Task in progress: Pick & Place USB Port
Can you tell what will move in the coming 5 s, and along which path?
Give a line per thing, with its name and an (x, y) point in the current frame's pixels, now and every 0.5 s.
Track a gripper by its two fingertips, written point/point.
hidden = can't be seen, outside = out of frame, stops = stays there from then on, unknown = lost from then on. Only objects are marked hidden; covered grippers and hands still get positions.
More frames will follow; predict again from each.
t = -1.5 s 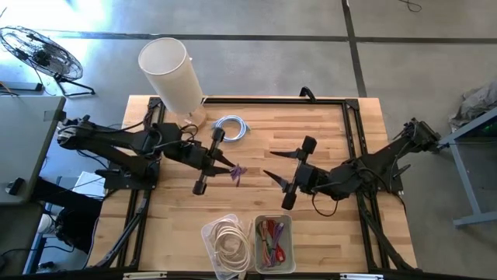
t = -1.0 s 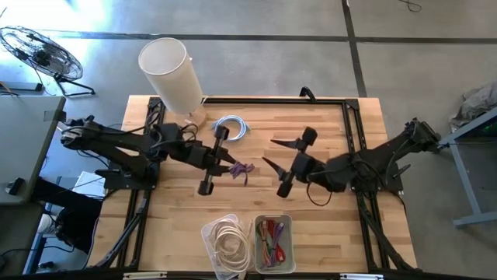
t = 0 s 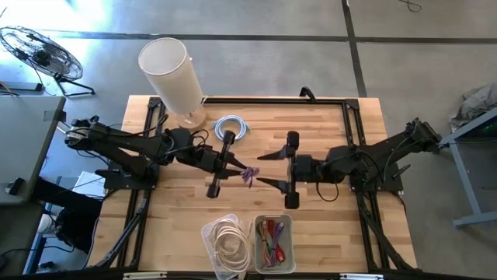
purple cable bundle: (249, 174) (252, 172) (255, 169) (262, 166) (283, 159) (287, 175) (278, 207) (271, 239) stops
robot's left gripper: (252, 173)/(252, 174) (257, 168)/(257, 169) (262, 171)/(262, 171) (263, 165)/(262, 170) (252, 174)/(250, 180) (231, 185)/(227, 190) (221, 194)/(219, 199) (214, 200)/(212, 205) (206, 200)/(203, 204) (205, 199)/(202, 203) (203, 179)/(201, 183)
robot's right gripper: (256, 177)/(257, 158) (255, 182)/(255, 163) (253, 177)/(253, 161) (255, 166)/(255, 165) (286, 149)/(286, 148) (290, 165)/(291, 165) (272, 208)/(272, 207) (267, 236)/(268, 235) (266, 235)/(267, 234) (263, 240)/(269, 236) (257, 228)/(262, 222)

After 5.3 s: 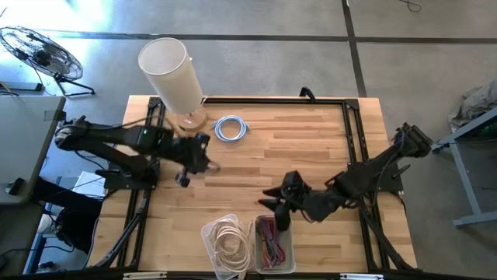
robot's left gripper: (212, 163)/(210, 167) (220, 130)/(216, 143) (231, 129)/(227, 141) (223, 130)/(222, 141) (223, 134)/(221, 146) (230, 131)/(229, 143) (231, 135)/(230, 146) (229, 137)/(229, 144) (227, 145)/(227, 146) (230, 142)/(230, 142) (219, 153)/(219, 153)
robot's right gripper: (259, 202)/(263, 194) (259, 179)/(263, 170) (262, 157)/(266, 148) (266, 150)/(269, 140) (269, 146)/(272, 137) (272, 149)/(274, 140) (274, 152)/(276, 143) (275, 152)/(277, 144) (275, 153)/(277, 145) (276, 158)/(278, 149) (287, 155)/(290, 147)

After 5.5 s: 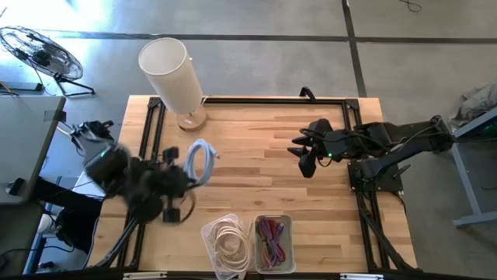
coiled light blue cable: (200, 163) (207, 188) (214, 214) (219, 231) (222, 241) (225, 244) (230, 242) (234, 240) (236, 240) (236, 243) (235, 245)
robot's left gripper: (201, 181)/(201, 182) (201, 223)/(202, 224) (219, 241)/(220, 241) (234, 244)/(235, 244) (234, 257)/(235, 257) (233, 261)/(234, 261) (242, 255)/(243, 256) (249, 251)/(249, 252) (244, 254)/(244, 255) (247, 256)/(247, 256) (244, 254)/(250, 262)
robot's right gripper: (287, 149)/(291, 142) (291, 153)/(295, 146) (299, 158)/(302, 150) (322, 155)/(324, 146) (327, 161)/(329, 152) (327, 154)/(329, 146) (326, 154)/(328, 145) (327, 156)/(329, 147) (327, 156)/(329, 148) (327, 159)/(329, 150) (322, 166)/(324, 155)

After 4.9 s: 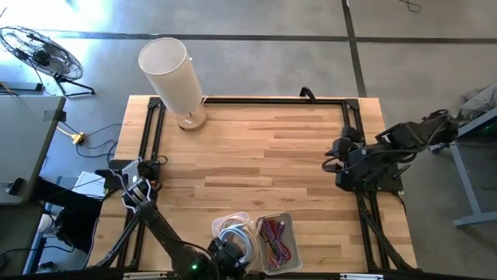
robot's left gripper: (244, 255)/(249, 262) (232, 239)/(237, 247) (221, 207)/(221, 207) (183, 151)/(183, 151) (173, 139)/(173, 139) (185, 169)/(185, 169) (191, 183)/(191, 183) (192, 196)/(192, 196) (189, 201)/(189, 201) (191, 197)/(191, 197) (197, 190)/(197, 190)
robot's right gripper: (324, 166)/(325, 156) (322, 167)/(323, 155) (314, 158)/(314, 157) (336, 128)/(336, 128) (350, 137)/(350, 137) (351, 143)/(351, 143) (334, 161)/(334, 161) (323, 169)/(323, 169) (317, 171)/(317, 171) (313, 171)/(313, 171) (308, 164)/(308, 164)

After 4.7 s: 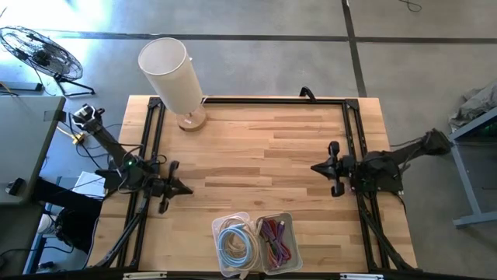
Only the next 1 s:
robot's left gripper: (192, 194)/(192, 194) (199, 185)/(199, 185) (202, 176)/(202, 176)
robot's right gripper: (311, 168)/(311, 168) (308, 161)/(308, 161) (307, 157)/(307, 157)

